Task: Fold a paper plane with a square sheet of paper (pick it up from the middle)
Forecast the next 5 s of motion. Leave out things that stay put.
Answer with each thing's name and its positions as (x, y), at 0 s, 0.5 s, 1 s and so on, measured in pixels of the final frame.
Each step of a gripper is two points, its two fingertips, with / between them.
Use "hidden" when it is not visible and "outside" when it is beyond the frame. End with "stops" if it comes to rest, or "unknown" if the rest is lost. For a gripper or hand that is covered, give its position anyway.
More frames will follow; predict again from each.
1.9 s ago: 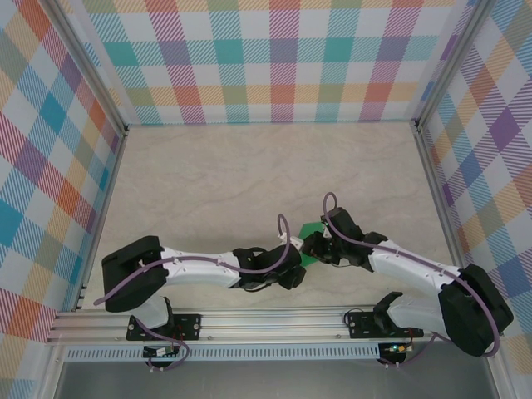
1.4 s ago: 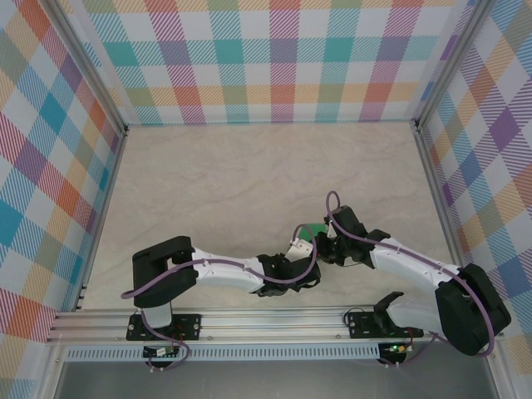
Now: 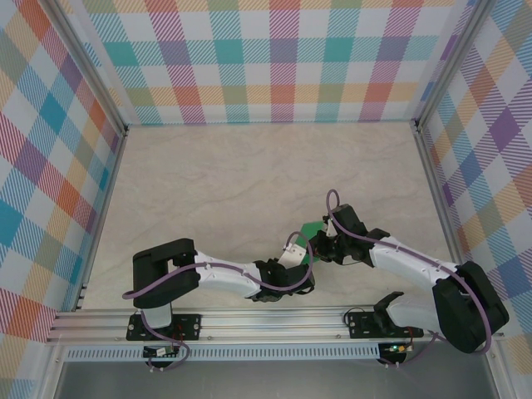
robot's left gripper: (282, 265)/(291, 270) (286, 262)/(296, 268) (288, 263)/(294, 266) (292, 266)/(292, 266) (291, 267)/(291, 267) (292, 265)/(292, 265) (294, 266)/(294, 266) (294, 269)/(294, 269) (296, 268)/(296, 268) (295, 266)/(298, 268) (296, 262)/(299, 264)
robot's right gripper: (306, 251)/(308, 252) (307, 251)/(308, 252) (307, 251)/(308, 252) (305, 248)/(309, 250) (312, 246)/(318, 249) (307, 245)/(310, 246) (303, 247)/(304, 248) (303, 242)/(307, 244) (305, 251)/(309, 252) stops

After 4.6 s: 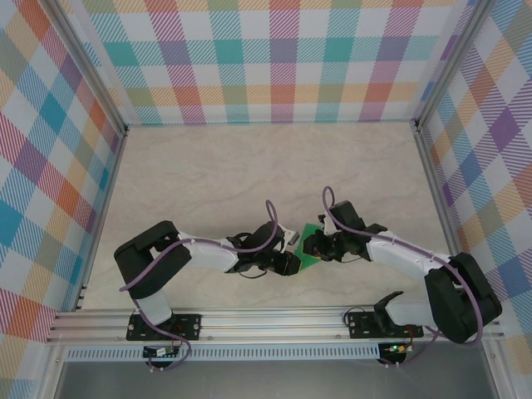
robot's right gripper: (303, 251)/(307, 252) (304, 249)/(308, 251) (304, 246)/(309, 248) (305, 245)/(308, 246) (306, 246)/(307, 246) (308, 247)/(309, 248) (304, 245)/(306, 246) (302, 246)/(303, 247) (301, 246)/(303, 247) (306, 236)/(308, 237) (302, 243)/(304, 244)

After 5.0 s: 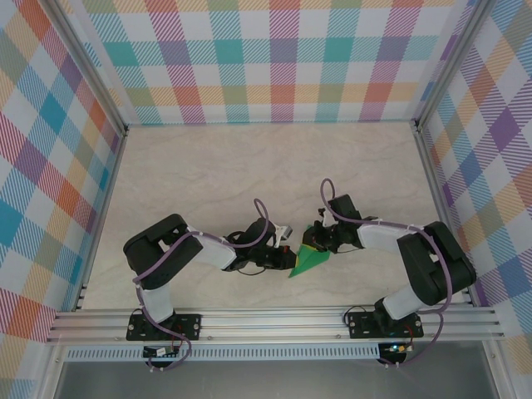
robot's left gripper: (297, 263)/(297, 263) (297, 263)/(297, 263) (296, 261)/(296, 261) (296, 261)/(296, 261) (285, 260)/(290, 259) (299, 255)/(301, 255) (298, 263)/(300, 263) (295, 268)/(297, 268) (294, 275)/(296, 274) (291, 269)/(295, 269) (299, 266)/(303, 266)

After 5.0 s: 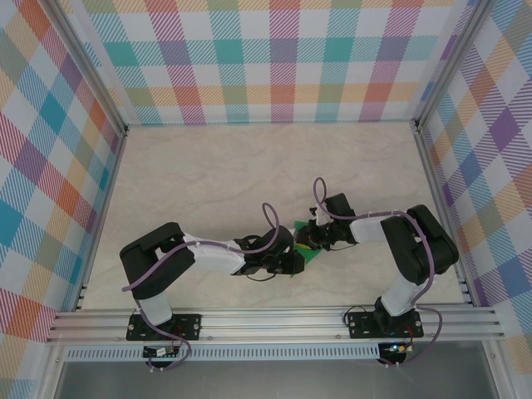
robot's left gripper: (299, 266)/(303, 266) (294, 268)/(297, 268) (283, 274)/(286, 274) (301, 263)/(304, 263) (293, 270)/(296, 270) (283, 271)/(286, 271) (297, 256)/(299, 256) (296, 256)/(297, 256) (294, 256)/(294, 256) stops
robot's right gripper: (294, 242)/(295, 243) (294, 242)/(295, 243) (293, 242)/(294, 243) (293, 242)/(294, 242) (292, 241)/(294, 242) (292, 241)/(294, 242) (293, 241)/(294, 241) (293, 240)/(294, 241) (302, 230)/(303, 231) (296, 243)/(296, 244) (296, 242)/(297, 243)

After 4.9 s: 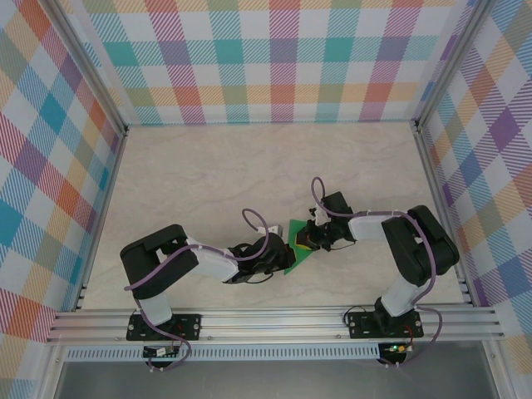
robot's right gripper: (296, 243)/(297, 243) (301, 234)/(302, 235) (306, 228)/(307, 228) (311, 222)/(312, 222) (317, 213)/(318, 214) (317, 211)/(319, 213) (317, 210)/(319, 212) (297, 233)/(297, 234) (296, 239)/(296, 239) stops

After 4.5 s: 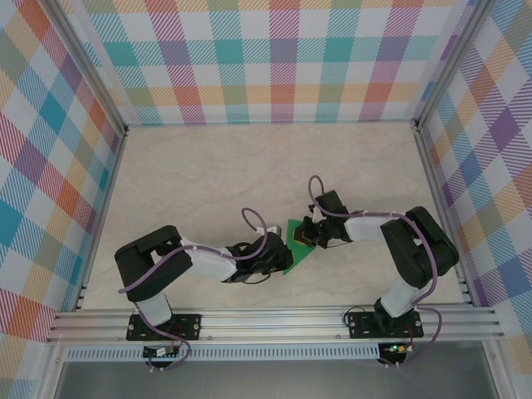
green folded paper: (299, 243) (299, 243) (299, 243) (300, 243) (300, 243) (299, 244) (298, 246) (297, 247) (295, 249) stops
robot's left gripper: (290, 258)/(291, 258) (285, 257)/(289, 256) (288, 252)/(292, 252) (290, 256)/(293, 255) (293, 259)/(296, 259) (294, 261)/(296, 261) (296, 256)/(299, 256) (291, 264)/(294, 264) (285, 271)/(288, 270) (284, 271)/(286, 271) (281, 271)/(283, 271)

